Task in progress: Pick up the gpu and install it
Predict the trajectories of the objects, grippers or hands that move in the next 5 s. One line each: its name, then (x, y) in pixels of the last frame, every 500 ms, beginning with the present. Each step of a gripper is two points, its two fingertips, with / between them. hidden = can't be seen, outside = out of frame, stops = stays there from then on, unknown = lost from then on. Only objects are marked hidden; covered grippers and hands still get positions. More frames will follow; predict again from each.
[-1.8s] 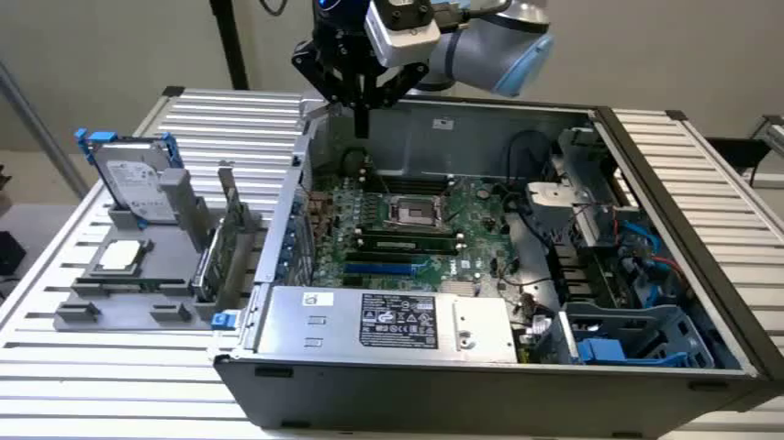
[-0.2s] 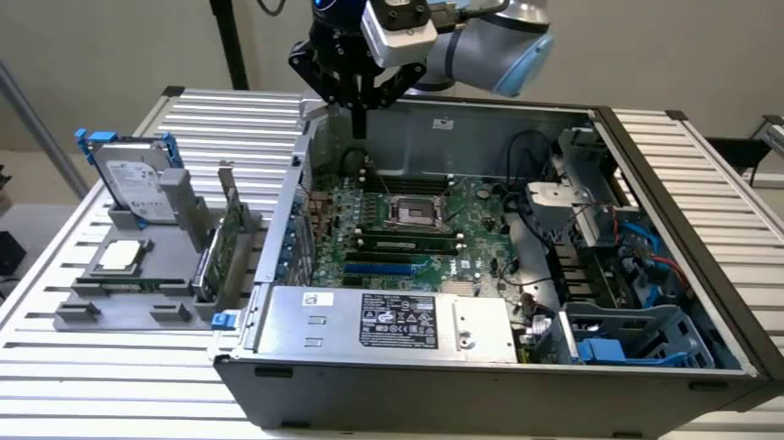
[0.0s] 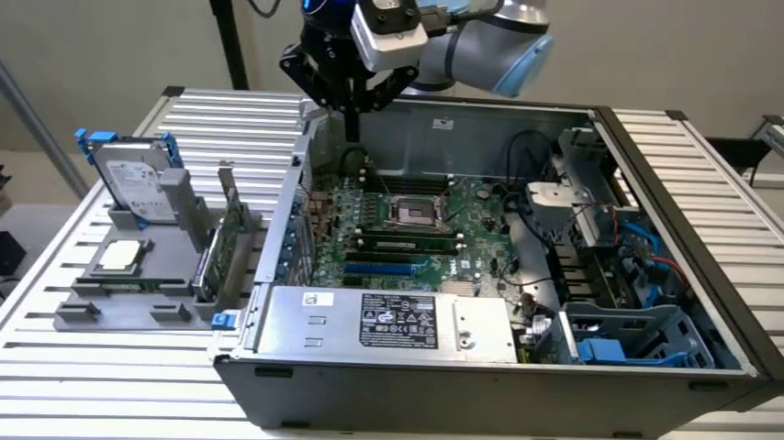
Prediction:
gripper: (354, 136)/(353, 136) (332, 142)/(332, 142) (310, 146)/(310, 146) (288, 148)/(287, 147) (266, 149)/(265, 149) (245, 152)/(244, 152) (224, 155)/(223, 155) (203, 156)/(202, 156) (185, 156)/(184, 156) stops

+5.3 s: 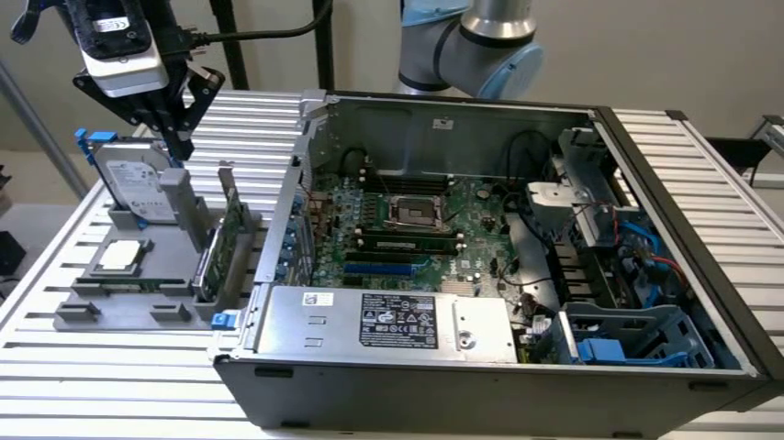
gripper: (185, 156)/(184, 156) (190, 156)/(180, 156) (200, 158)/(170, 157) (204, 165)/(169, 163) (205, 172)/(170, 170) (206, 179)/(172, 177) (207, 185)/(173, 183) (207, 191)/(173, 189) (207, 197)/(174, 195) (207, 203)/(174, 201) (209, 209)/(177, 207)

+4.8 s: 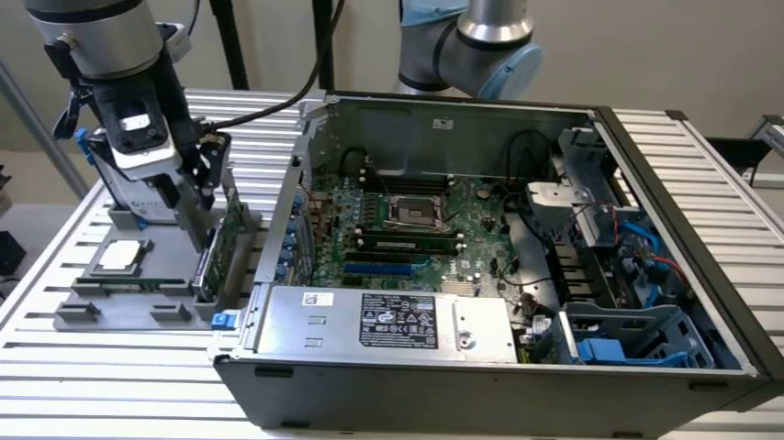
gripper: (208, 206)/(176, 204) (210, 212)/(178, 210) (212, 217)/(181, 215) (217, 222)/(186, 221) (222, 228)/(192, 226) (224, 235)/(194, 233) (226, 241)/(196, 239) stops

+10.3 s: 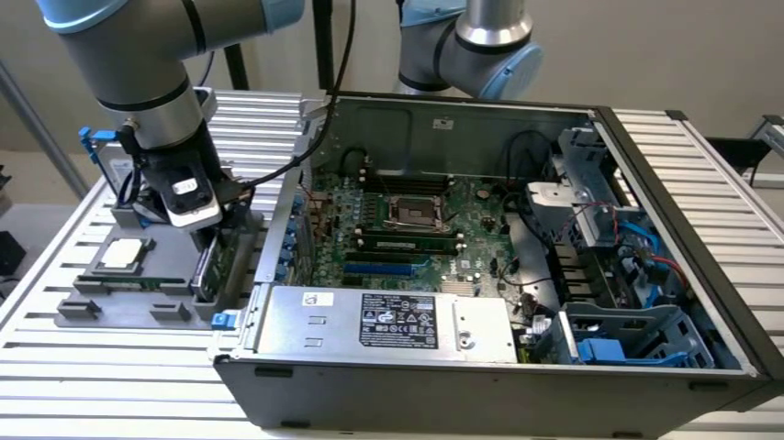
green graphics card: (219, 248) (217, 245) (215, 242) (211, 234) (206, 223) (203, 211) (206, 199) (212, 185) (222, 173) (236, 164) (251, 155)
gripper: (225, 243)/(212, 242) (225, 242)/(212, 242) (222, 236)/(209, 236) (217, 224)/(204, 224) (213, 211)/(199, 211) (210, 198)/(196, 197) (211, 183)/(196, 183) (218, 168)/(202, 167) (227, 152)/(211, 152) (237, 136)/(220, 136) (252, 118)/(234, 117)

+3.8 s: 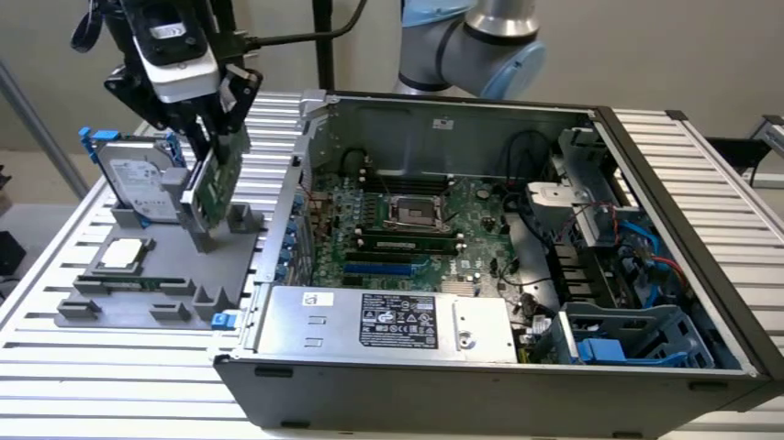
green graphics card: (216, 177) (230, 168) (245, 158) (260, 149) (275, 139) (294, 135) (318, 136) (345, 138) (372, 143) (398, 150) (421, 158)
gripper: (223, 159)/(207, 158) (233, 143)/(216, 142) (245, 125)/(227, 125) (263, 111)/(245, 111) (286, 111)/(267, 110) (309, 112)/(290, 111) (334, 113)/(315, 112) (358, 116)/(340, 115) (383, 121)/(365, 120) (406, 129)/(388, 129) (429, 138)/(411, 137)

